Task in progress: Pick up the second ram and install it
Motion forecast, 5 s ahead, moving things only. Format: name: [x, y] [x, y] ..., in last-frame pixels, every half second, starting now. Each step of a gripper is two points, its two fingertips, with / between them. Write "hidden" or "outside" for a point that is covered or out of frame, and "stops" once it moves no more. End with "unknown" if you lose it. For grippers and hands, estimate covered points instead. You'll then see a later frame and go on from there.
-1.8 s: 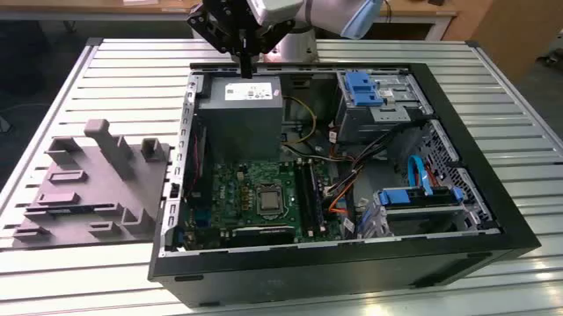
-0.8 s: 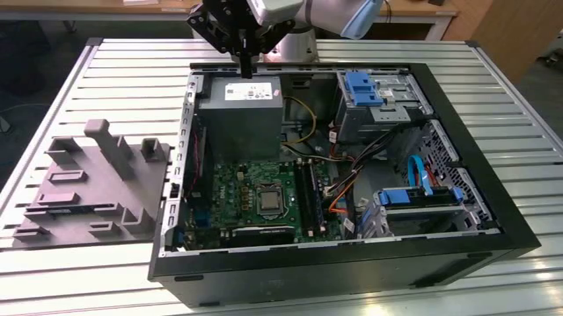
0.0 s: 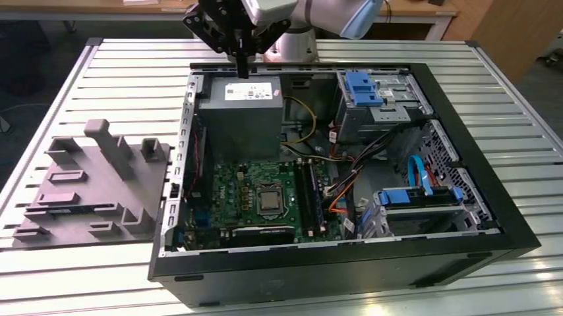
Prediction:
gripper: [245, 77]/[245, 77] [237, 77]/[237, 77] [228, 77]/[228, 77] [219, 78]/[219, 78] [210, 78]/[210, 78] [200, 78]/[200, 78] [189, 78]/[189, 78] [179, 78]/[179, 78] [167, 78]/[167, 78] [154, 79]/[153, 79] [140, 79]/[140, 79]

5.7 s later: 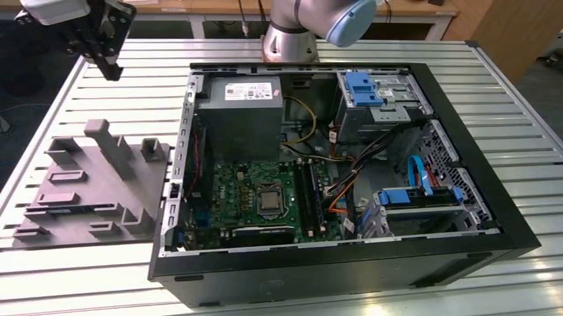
gripper: [120, 79]/[120, 79] [107, 79]/[107, 79] [97, 80]/[97, 80] [87, 81]/[87, 81] [81, 83]/[80, 83] [75, 86]/[75, 86] [71, 90]/[71, 90] [67, 95]/[67, 95] [64, 100]/[64, 100] [58, 104]/[58, 104] [53, 109]/[53, 109]

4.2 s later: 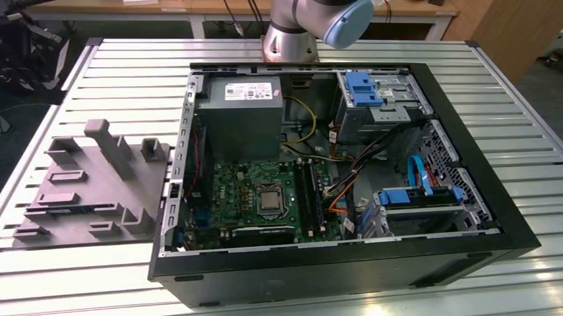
gripper: [62, 102]/[62, 102] [56, 106]/[56, 106] [51, 111]/[51, 111] [47, 118]/[47, 118] [44, 126]/[44, 126] [42, 133]/[42, 133] [41, 139]/[41, 139] [41, 143]/[40, 143] [39, 147]/[39, 147] stops

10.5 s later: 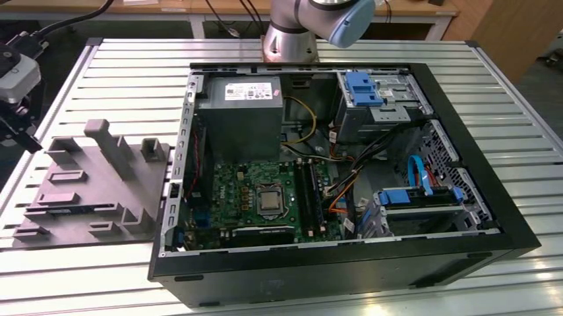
gripper: [39, 149]/[38, 149] [38, 150]/[38, 150] [38, 150]/[38, 151] [38, 151]/[38, 151] [38, 152]/[38, 152] [37, 153]/[37, 153] [36, 155]/[36, 155] [35, 157]/[35, 157] [35, 159]/[35, 159] [34, 161]/[34, 161] [35, 164]/[35, 164]

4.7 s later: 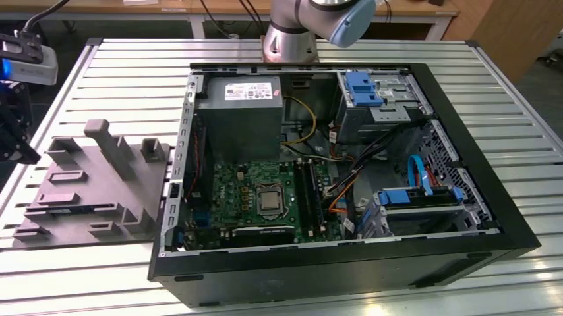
gripper: [34, 162]/[34, 162] [35, 166]/[35, 166] [37, 170]/[37, 170] [40, 173]/[40, 173] [44, 176]/[44, 176] [47, 179]/[47, 179] [50, 182]/[50, 182] [53, 184]/[53, 184] [55, 186]/[55, 187] [57, 189]/[57, 189] [59, 191]/[59, 191]

